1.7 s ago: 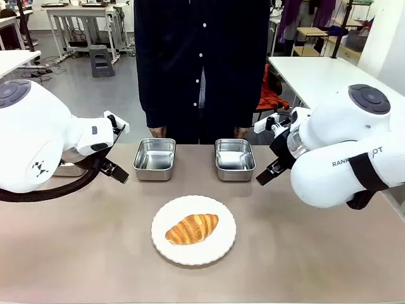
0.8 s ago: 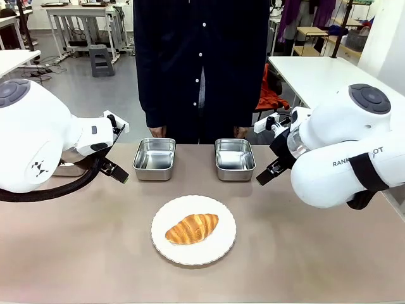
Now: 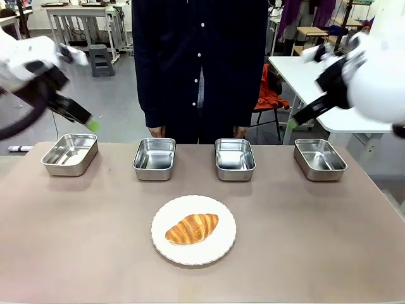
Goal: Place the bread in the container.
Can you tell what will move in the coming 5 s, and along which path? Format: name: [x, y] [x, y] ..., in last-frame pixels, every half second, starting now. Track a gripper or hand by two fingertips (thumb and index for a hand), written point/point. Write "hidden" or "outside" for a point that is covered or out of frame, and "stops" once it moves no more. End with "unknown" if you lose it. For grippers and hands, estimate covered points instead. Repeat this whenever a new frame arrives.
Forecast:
robot's left gripper: [94, 126]/[75, 116] [32, 119]/[24, 111] [34, 120]/[25, 111] [2, 95]/outside outside outside [2, 80]/outside stops
robot's right gripper: [317, 112]/[294, 123] [363, 106]/[349, 116] [364, 106]/[350, 117] [388, 80]/[375, 87] [395, 71]/[384, 76] [398, 71]/[387, 74] stops

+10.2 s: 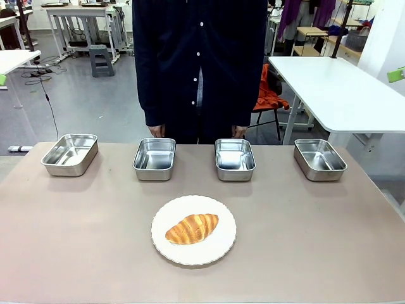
hand on the left: [163, 137]/[159, 141] [164, 138]/[160, 141] [169, 138]/[165, 142] [176, 138]/[175, 141] [183, 137]/[183, 141] [180, 136]/[180, 141] [167, 137]/[165, 142] [155, 137]/[152, 143] stops
hand on the right: [234, 136]/[237, 140] [242, 136]/[247, 139] [283, 133]/[299, 136] [292, 138]/[311, 139] [291, 140]/[312, 139] [291, 140]/[312, 139] [290, 137]/[311, 139] [290, 134]/[311, 139] [290, 135]/[311, 139] [290, 136]/[311, 139] outside
robot's right gripper: [399, 74]/[388, 77] [399, 74]/[388, 77] [399, 74]/[388, 77] [399, 74]/[388, 77] [399, 74]/[388, 77] [399, 74]/[388, 77] [394, 60]/[382, 65] [323, 62]/[305, 74] [251, 142]/[241, 170] [252, 137]/[242, 164] [218, 168]/[216, 197]

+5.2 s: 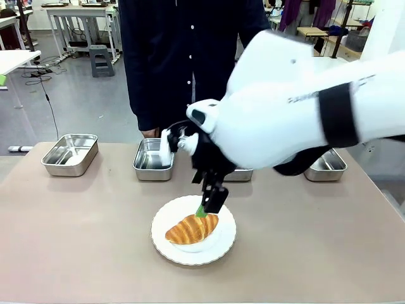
croissant: [192, 229] [192, 229] [192, 229] [192, 229] [192, 229] [192, 229] [191, 229] [191, 228] [192, 224] [218, 190] [276, 136]
robot's right gripper: [198, 184]/[201, 214] [184, 208]/[194, 239] [190, 208]/[200, 237] [189, 213]/[200, 240] [188, 214]/[201, 240] [188, 219]/[201, 245] [187, 223]/[199, 246] [187, 224]/[197, 243] [189, 229]/[195, 241] [209, 186]/[212, 197] [272, 132]/[269, 141]

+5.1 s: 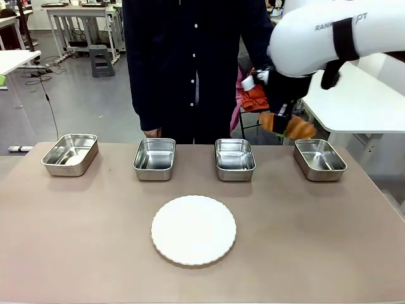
croissant: [287, 125] [301, 127] [318, 128] [333, 135] [334, 145] [328, 151] [321, 156] [315, 161] stops
hand on the right: [287, 136]/[310, 139] [287, 137]/[310, 139] [287, 137]/[310, 139] [287, 137]/[311, 139] [287, 137]/[311, 139] [287, 137]/[310, 139] [287, 137]/[310, 139] [287, 137]/[310, 139] [288, 137]/[310, 139] [276, 136]/[295, 138] [233, 132]/[237, 134]
robot's right gripper: [284, 130]/[279, 138] [310, 135]/[298, 141] [311, 133]/[300, 138] [335, 138]/[323, 140] [330, 150]/[319, 152] [323, 156]/[313, 157] [327, 155]/[306, 157] [330, 152]/[306, 154] [331, 150]/[307, 153] [331, 151]/[307, 154] [337, 137]/[310, 138]

